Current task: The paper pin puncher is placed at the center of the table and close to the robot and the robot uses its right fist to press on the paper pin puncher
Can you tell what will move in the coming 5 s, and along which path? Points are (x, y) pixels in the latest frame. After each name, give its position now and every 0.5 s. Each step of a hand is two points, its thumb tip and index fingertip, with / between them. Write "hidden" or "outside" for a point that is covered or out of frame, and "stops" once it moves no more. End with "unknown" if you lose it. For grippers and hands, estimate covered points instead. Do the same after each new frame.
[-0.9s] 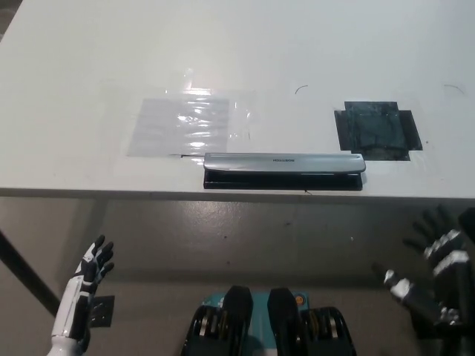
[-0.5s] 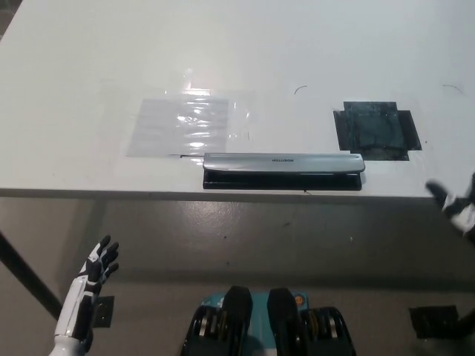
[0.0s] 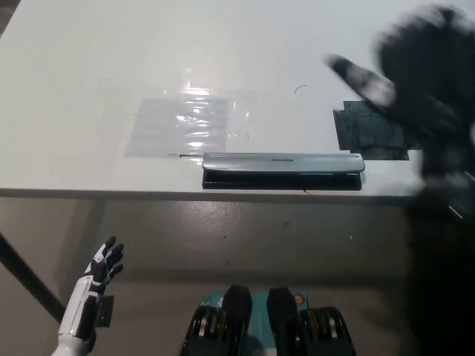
left robot hand: (114, 238)/(122, 245) (116, 231)/(124, 239) (118, 231)/(126, 238) (119, 234)/(126, 243) (119, 238)/(127, 246) (119, 245)/(126, 254) (119, 253)/(127, 261) (120, 255)/(127, 263) (120, 254)/(127, 262) (118, 240)/(125, 248) (118, 241)/(125, 249)
right robot hand: (329, 60)/(395, 39) (182, 73)/(232, 59) (196, 95)/(241, 87) (217, 112)/(263, 109) (222, 127)/(254, 128) (221, 141)/(246, 141) (236, 119)/(275, 120) (283, 59)/(339, 58) outside outside (352, 346)/(389, 284)

